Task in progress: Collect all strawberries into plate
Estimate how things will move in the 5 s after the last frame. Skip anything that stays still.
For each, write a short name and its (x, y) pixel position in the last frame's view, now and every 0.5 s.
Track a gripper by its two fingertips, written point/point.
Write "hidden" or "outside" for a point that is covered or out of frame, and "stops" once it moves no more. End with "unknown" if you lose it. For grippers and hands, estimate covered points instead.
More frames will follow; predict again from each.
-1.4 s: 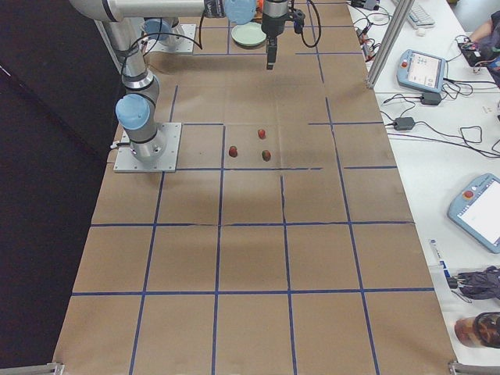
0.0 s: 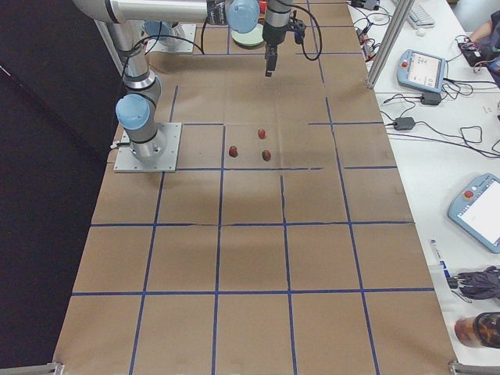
red strawberry: (262, 134) (262, 134) (262, 134) (262, 134) (262, 134) (262, 134) (262, 133) (265, 128) (270, 102) (272, 85) (273, 78)
robot's right gripper: (268, 60)/(268, 76) (274, 91)/(274, 107) (265, 113)/(265, 129) (262, 121)/(261, 136) (261, 125)/(260, 137) (263, 130)/(263, 138) (265, 129)/(264, 135) (272, 111)/(271, 117) (268, 82)/(267, 87) (272, 73)/(271, 78) (276, 78)/(275, 85)

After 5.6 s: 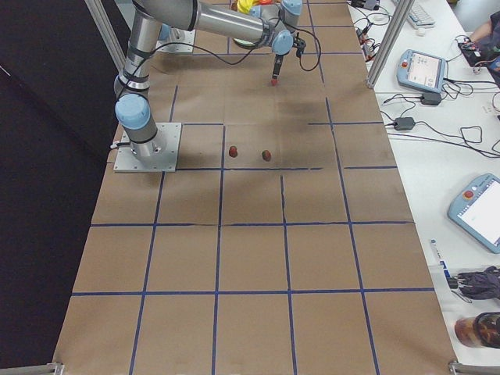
red strawberry: (274, 81) (274, 81) (274, 81) (274, 81) (274, 81) (274, 81) (274, 81) (271, 62) (268, 43) hidden hidden
red strawberry: (233, 152) (233, 152) (233, 152) (233, 152) (233, 152) (233, 152) (233, 152) (242, 146) (251, 140) (264, 119) (275, 96)
robot's left gripper: outside/(246, 3) (260, 21)/(259, 31) (270, 50)/(268, 60) (275, 64)/(276, 73) (275, 72)/(276, 81) (274, 77)/(276, 85) (274, 80)/(275, 85) (276, 74)/(277, 77) (273, 43)/(272, 47) (261, 29)/(260, 33) (256, 25)/(254, 29)
robot's right gripper: (276, 66)/(274, 78) (269, 83)/(268, 97) (247, 104)/(247, 120) (237, 122)/(237, 139) (237, 133)/(238, 149) (236, 139)/(237, 155) (234, 144)/(235, 156) (234, 148)/(234, 154) (248, 142)/(248, 148) (269, 123)/(269, 129) (276, 91)/(276, 96)

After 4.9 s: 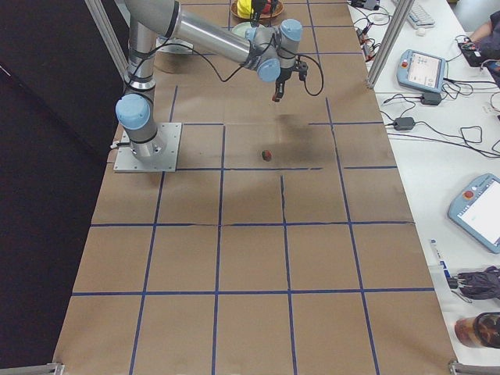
red strawberry: (276, 98) (274, 92) (273, 87) (272, 84) (272, 84) (272, 84) hidden hidden (272, 84) stops
robot's left gripper: (257, 25)/(255, 30) (254, 26)/(252, 30) (254, 23)/(251, 32) (255, 22)/(252, 32) (257, 28)/(256, 38) (260, 42)/(260, 52) (269, 59)/(270, 69) (275, 70)/(276, 79) (273, 74)/(275, 83) (273, 77)/(274, 84) (274, 80)/(274, 83)
robot's right gripper: (277, 97)/(277, 102) (273, 79)/(273, 84) (272, 79)/(272, 83) (275, 72)/(274, 83) (281, 64)/(281, 78) (281, 92)/(283, 106) (273, 127)/(275, 145) (267, 142)/(269, 159) (267, 144)/(269, 161) (265, 149)/(267, 160) (268, 150)/(269, 156)

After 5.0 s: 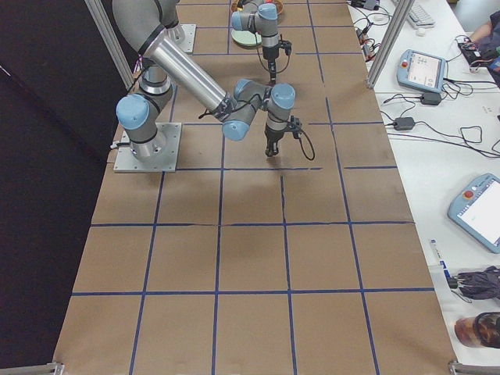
dark red strawberry: (270, 152) (273, 131) (276, 110) (277, 96) (275, 89) (273, 82) stops
robot's left gripper: (274, 80)/(274, 83) (273, 65)/(273, 69) (262, 31)/(261, 36) (252, 27)/(250, 31) (251, 24)/(248, 33) (253, 26)/(250, 35) (255, 31)/(253, 39) (258, 41)/(258, 49) (268, 59)/(270, 67) (273, 69)/(275, 78) (273, 75)/(275, 82)
robot's right gripper: (268, 150)/(269, 156) (279, 137)/(280, 143) (281, 113)/(281, 118) (276, 82)/(276, 87) (273, 75)/(273, 79) (274, 76)/(274, 82) (280, 65)/(278, 78) (279, 56)/(278, 70) (262, 55)/(262, 71) (257, 59)/(257, 75) (257, 61)/(257, 76)

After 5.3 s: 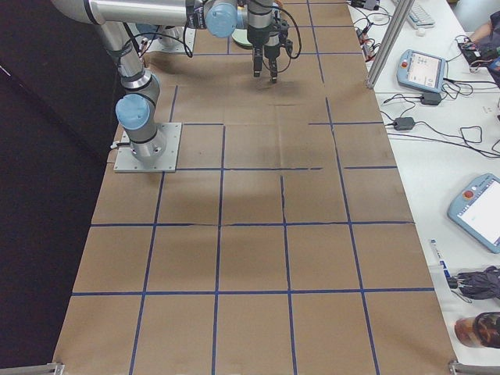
dark red strawberry: (273, 80) hidden hidden hidden (238, 31) stops
robot's left gripper: (274, 77)/(275, 81) (271, 64)/(271, 68) (255, 36)/(254, 40) (247, 32)/(246, 36) (248, 28)/(245, 38) (251, 21)/(249, 31) outside/(246, 4) outside stops
robot's right gripper: (257, 62)/(257, 78) (257, 61)/(258, 76) (257, 60)/(258, 76) (256, 58)/(257, 74) (256, 58)/(256, 73) (256, 58)/(256, 73) (254, 55)/(255, 70) stops

